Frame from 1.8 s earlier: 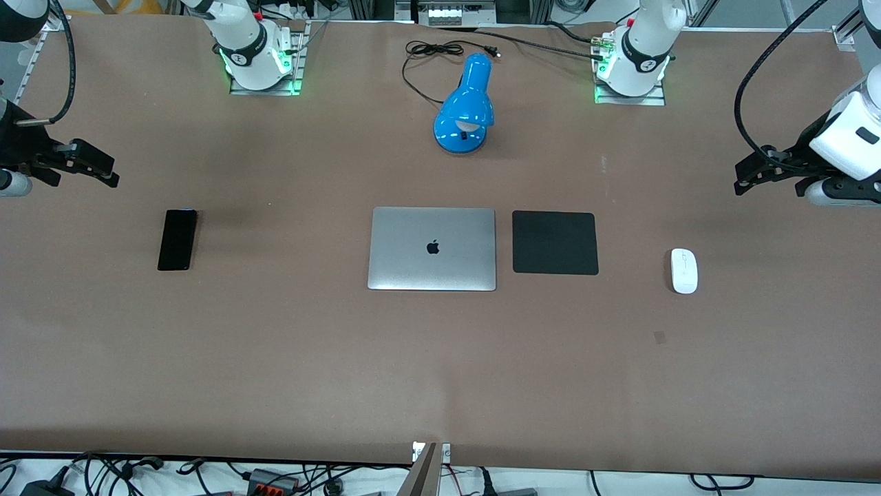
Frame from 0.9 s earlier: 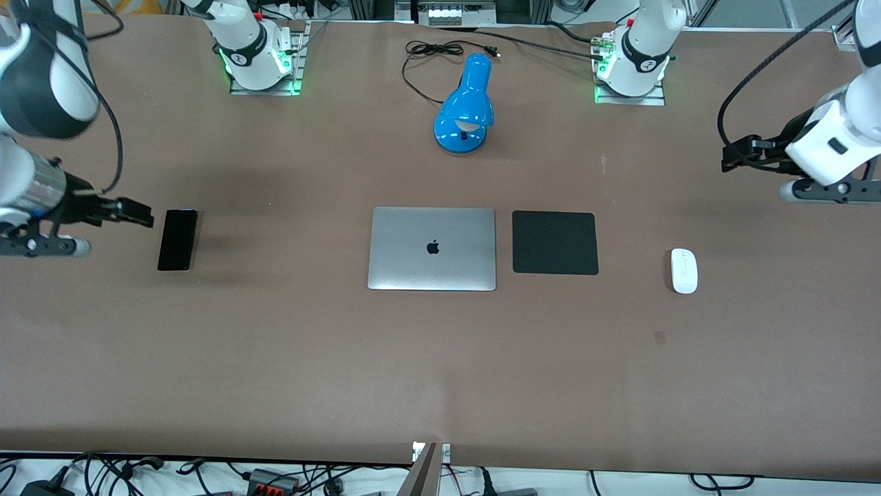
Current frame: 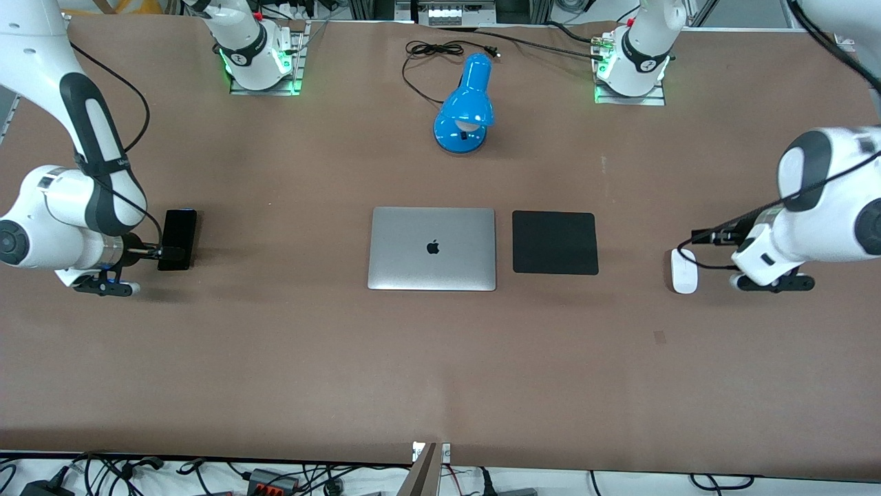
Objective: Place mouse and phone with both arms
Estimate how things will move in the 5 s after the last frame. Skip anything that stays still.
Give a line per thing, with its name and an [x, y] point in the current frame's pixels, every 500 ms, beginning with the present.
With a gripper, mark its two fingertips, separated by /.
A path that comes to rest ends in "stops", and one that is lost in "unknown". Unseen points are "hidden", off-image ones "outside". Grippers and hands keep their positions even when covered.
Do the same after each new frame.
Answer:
black phone: [178, 240] [178, 240] [178, 240] [178, 240] [178, 240] [182, 243] [188, 246] [213, 249] [280, 253] [327, 253] [342, 249]
white computer mouse: [684, 270] [684, 270] [684, 270] [684, 270] [684, 270] [691, 270] [699, 271] [684, 268] [620, 259] [579, 251] [566, 249]
robot's left gripper: [694, 239]/[737, 238] [658, 264]/[694, 264] [663, 268]/[700, 269] [669, 271]/[706, 272] [670, 275]/[693, 276] [670, 276]/[693, 277] [676, 278]/[700, 279] [685, 273]/[711, 275] [612, 262]/[637, 264] [561, 254]/[585, 255] [549, 255]/[571, 256]
robot's right gripper: [148, 249]/[181, 253] [161, 248]/[194, 249] [160, 246]/[193, 244] [161, 241]/[194, 239] [162, 238]/[194, 238] [164, 237]/[191, 237] [160, 236]/[187, 235] [207, 248]/[235, 244] [276, 253]/[305, 251] [316, 251]/[345, 252] [331, 246]/[359, 246]

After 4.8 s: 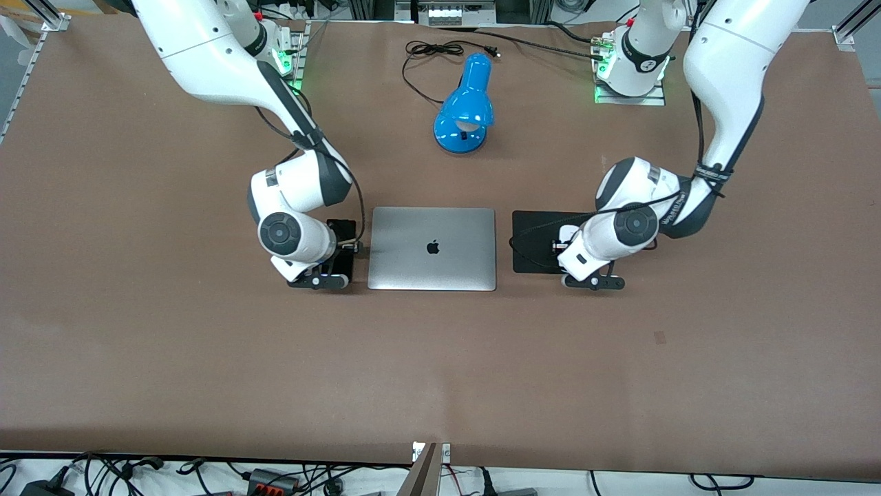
robot's left gripper: [556, 253]/[579, 254] [548, 253]/[576, 255] [552, 263]/[588, 265] [583, 260]/[625, 261] [670, 258]/[716, 264] [731, 217]/[787, 221] [739, 209]/[794, 212] [742, 201]/[798, 201] [734, 188]/[788, 188] stops
robot's right gripper: [325, 248]/[353, 249] [330, 246]/[358, 246] [326, 247]/[360, 247] [303, 253]/[343, 254] [264, 259]/[311, 260] [196, 255]/[247, 256] [93, 244]/[148, 248] [38, 241]/[94, 244] [35, 222]/[93, 224] [55, 197]/[111, 197] [58, 195]/[112, 198]

